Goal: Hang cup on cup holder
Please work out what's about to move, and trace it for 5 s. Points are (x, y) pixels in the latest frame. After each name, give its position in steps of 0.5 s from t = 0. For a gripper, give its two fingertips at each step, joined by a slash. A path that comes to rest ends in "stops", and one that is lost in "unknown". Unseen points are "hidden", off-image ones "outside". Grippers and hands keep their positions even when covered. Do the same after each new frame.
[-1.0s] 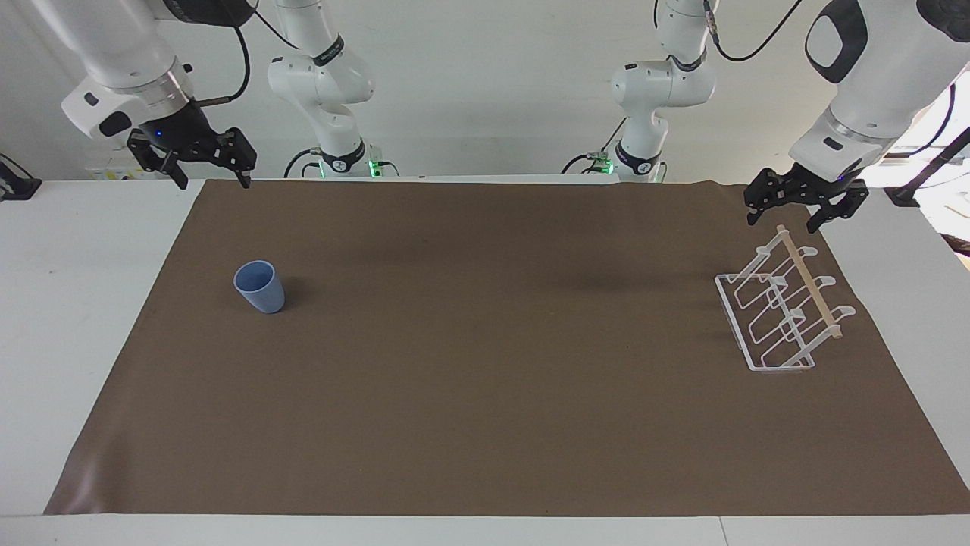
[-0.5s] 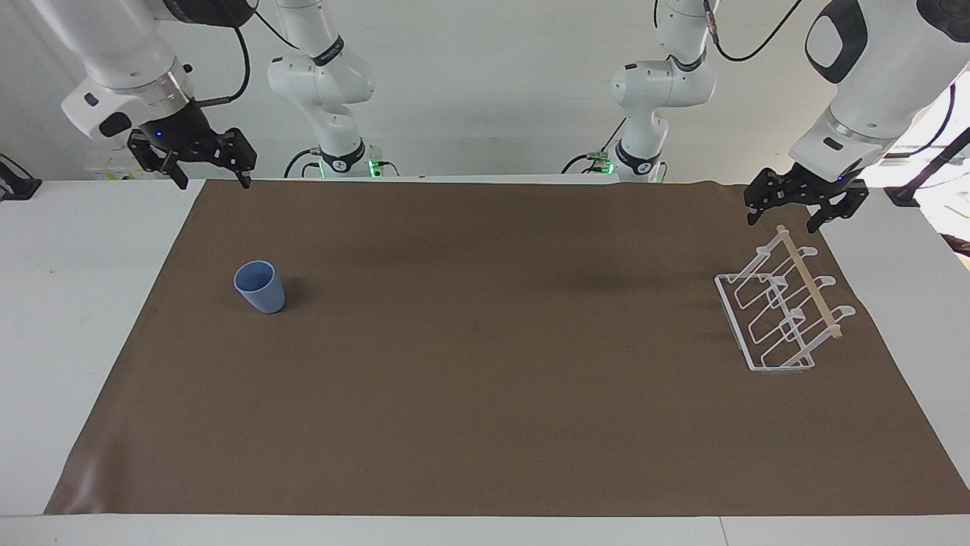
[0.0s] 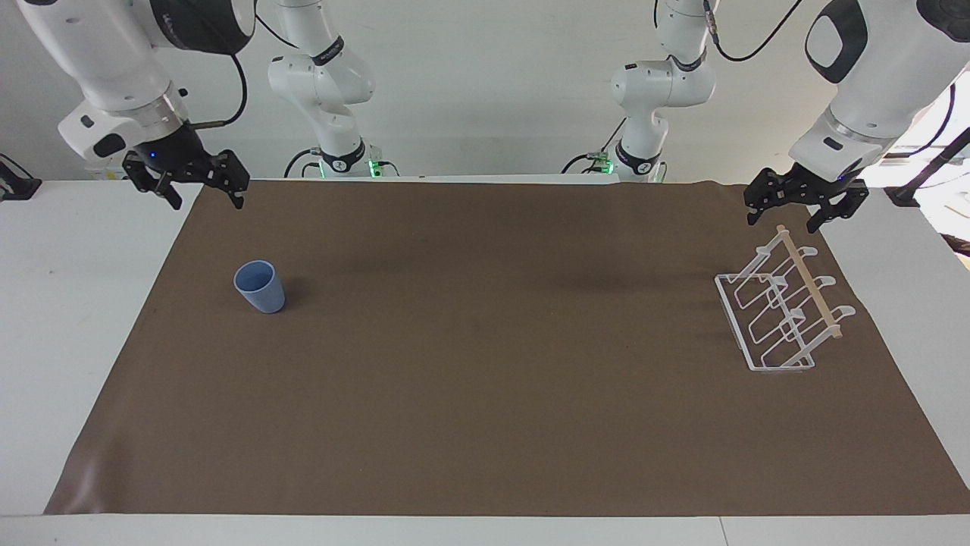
blue cup: (261, 287) (261, 287) (261, 287) (261, 287) (270, 280) (349, 248) (458, 211) (537, 203) (561, 201) stops
left gripper: (177, 208)/(241, 206) (192, 269)/(246, 263) (207, 281)/(254, 274) (226, 290)/(254, 282) (248, 283)/(260, 275) (321, 251)/(331, 243) (424, 214)/(434, 204) (503, 203)/(512, 194) (529, 201)/(538, 191) stops
right gripper: (750, 223)/(811, 231) (750, 223)/(811, 231) (750, 223)/(811, 231) (750, 223)/(811, 231) (751, 220)/(811, 228) (731, 224)/(774, 221) (681, 231)/(694, 230) (630, 186)/(633, 218) (587, 174)/(591, 216) (568, 181)/(570, 225) (564, 182)/(565, 226)

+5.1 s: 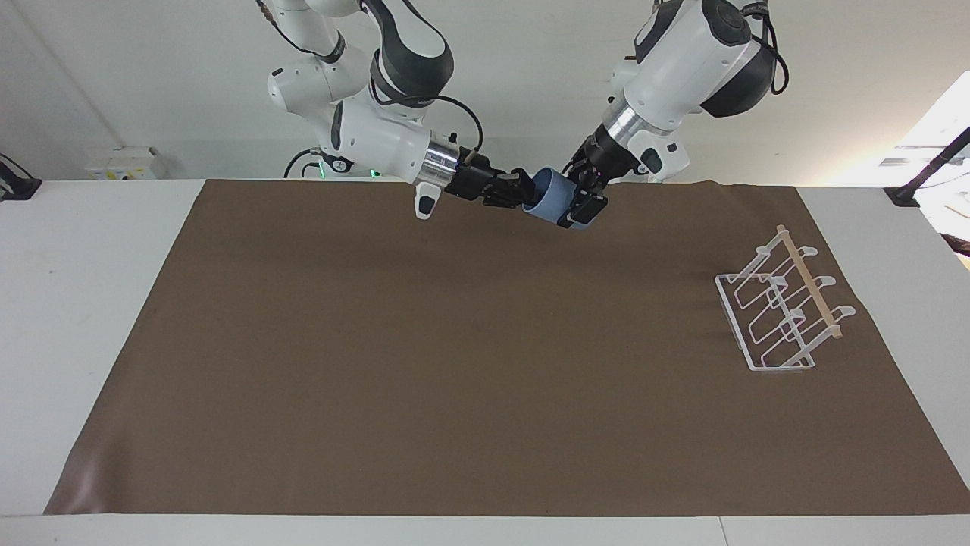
blue cup: (559, 199) (560, 204) (635, 233) (727, 261) (780, 280) (806, 291) (817, 294) (812, 303) (798, 317) (783, 332) (782, 328)
left gripper: (527, 200)/(538, 191) (511, 223)/(528, 208) (382, 257)/(413, 248) (263, 253)/(311, 253) (195, 211)/(254, 216) (186, 188)/(247, 191) (194, 192)/(255, 193) (199, 191)/(260, 192) stops
right gripper: (564, 182)/(564, 226) (566, 186)/(563, 231) (641, 218)/(641, 258) (725, 244)/(724, 286) (776, 256)/(771, 306) (798, 269)/(798, 319) (809, 273)/(810, 323) (808, 280)/(808, 330) (820, 270)/(824, 320) (829, 256)/(836, 306) (789, 263)/(782, 297)

